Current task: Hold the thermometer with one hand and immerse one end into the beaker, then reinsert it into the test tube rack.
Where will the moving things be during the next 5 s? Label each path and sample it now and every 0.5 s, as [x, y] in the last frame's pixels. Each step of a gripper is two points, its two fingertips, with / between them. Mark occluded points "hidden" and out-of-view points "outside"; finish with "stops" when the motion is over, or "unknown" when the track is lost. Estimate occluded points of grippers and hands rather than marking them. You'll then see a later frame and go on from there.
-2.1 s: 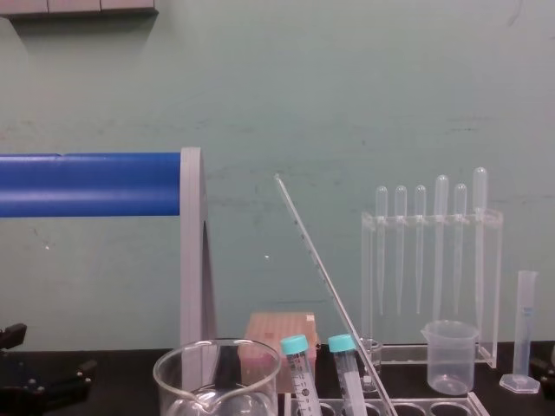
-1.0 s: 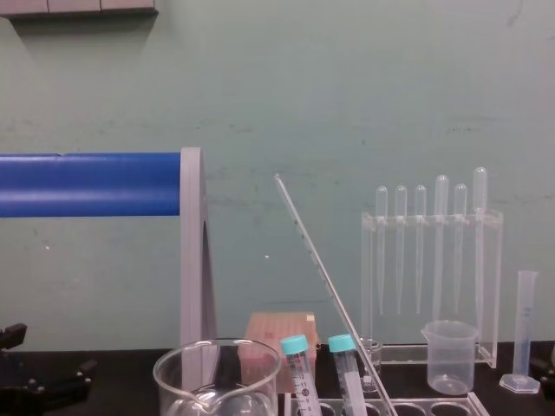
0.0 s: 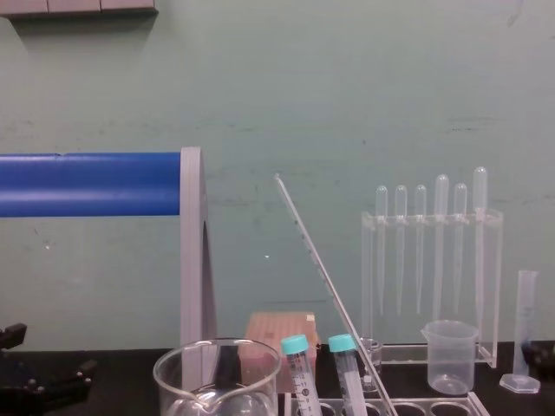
glass thermometer with red bulb: [357, 339] [357, 339] [357, 339] [357, 339] [357, 339] [357, 339] [359, 338] [359, 323] [362, 240] [370, 90] [335, 2]
right black gripper: [531, 361]/[524, 349] [433, 251]/[469, 239] [325, 239]/[368, 223] [277, 266]/[325, 247] [275, 268]/[321, 250] [284, 265]/[314, 252] [294, 260]/[309, 254] [301, 243]/[308, 240] [318, 152]/[324, 151] [347, 16]/[353, 18] outside

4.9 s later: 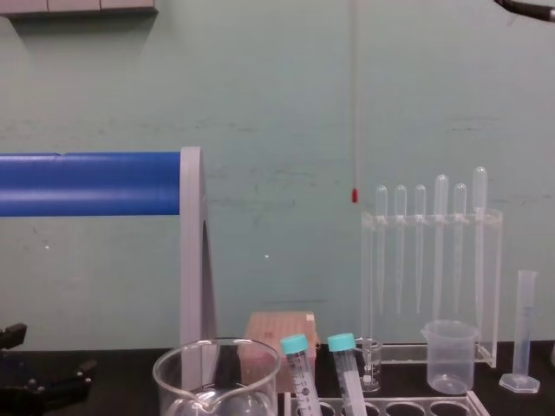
glass thermometer with red bulb: [354, 2] [258, 4] [201, 127] [203, 212] [206, 270] [208, 281] [208, 287] [208, 289] [209, 291] stops
right black gripper: outside outside [162, 16]/[169, 19] [163, 109]/[169, 109] [165, 176]/[171, 174] [167, 187]/[173, 185] [167, 192]/[173, 190] [166, 194]/[172, 193] [167, 198]/[173, 196] [165, 201]/[171, 199] [164, 202]/[170, 201]

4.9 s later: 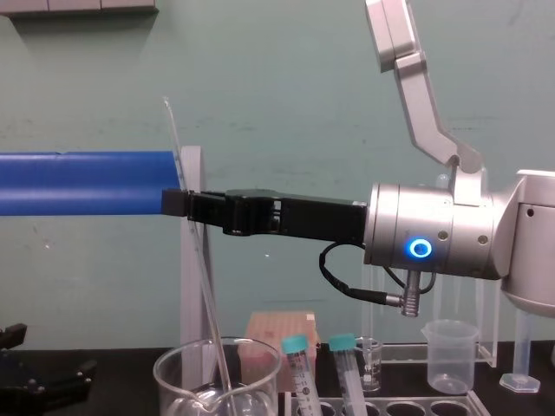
glass thermometer with red bulb: [208, 295] [209, 296] [209, 298] [208, 299] [209, 300] [208, 300] [208, 282] [260, 55] [359, 0] [399, 124] [399, 217]
right black gripper: [164, 202]/[170, 200] [166, 205]/[172, 203] [165, 206]/[171, 204] [164, 208]/[170, 206] [163, 209]/[170, 208] [163, 209]/[169, 207] [165, 189]/[171, 187] outside outside [380, 81]/[386, 81] [368, 116]/[374, 116]

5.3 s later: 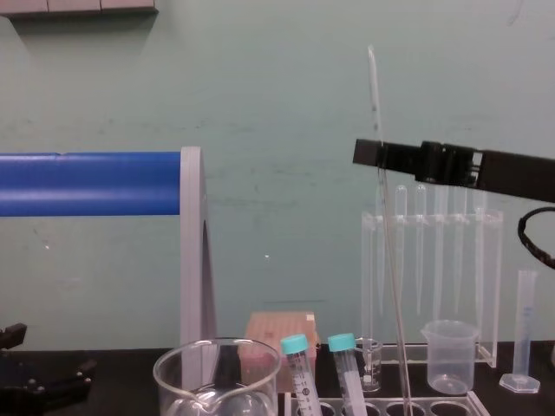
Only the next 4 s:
glass thermometer with red bulb: [390, 247] [387, 283] [378, 305] [378, 315] [379, 321] [359, 330] [346, 335] stops
right black gripper: [356, 152]/[362, 151] [349, 192]/[354, 191] [337, 218]/[343, 214] [330, 230]/[336, 226] [327, 238]/[335, 231] [318, 240]/[337, 228] [355, 261]/[372, 247] [426, 293]/[431, 281] [496, 325]/[490, 316]

